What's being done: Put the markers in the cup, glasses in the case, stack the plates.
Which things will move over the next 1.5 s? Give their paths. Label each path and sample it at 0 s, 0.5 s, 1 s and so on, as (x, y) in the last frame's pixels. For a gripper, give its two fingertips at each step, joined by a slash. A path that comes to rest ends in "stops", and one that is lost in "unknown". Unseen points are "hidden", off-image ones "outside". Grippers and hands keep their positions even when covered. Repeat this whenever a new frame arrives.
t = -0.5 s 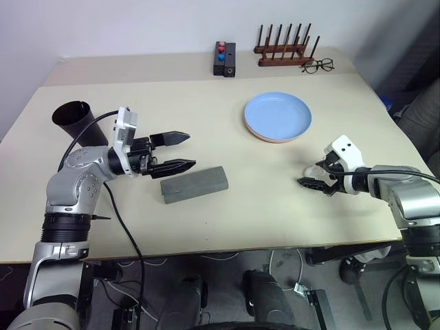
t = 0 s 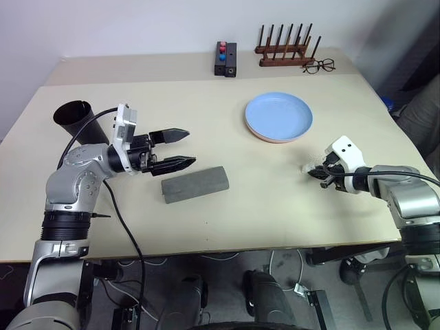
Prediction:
crumpled white paper: (311, 168) (285, 93) (278, 115) (276, 124)
left gripper: (190, 133)/(196, 159) (172, 113)/(190, 133) (166, 122)/(181, 144) (161, 131)/(173, 157)
right gripper: (307, 173)/(313, 166) (282, 98)/(287, 93) (282, 114)/(298, 96) (283, 148)/(299, 122)

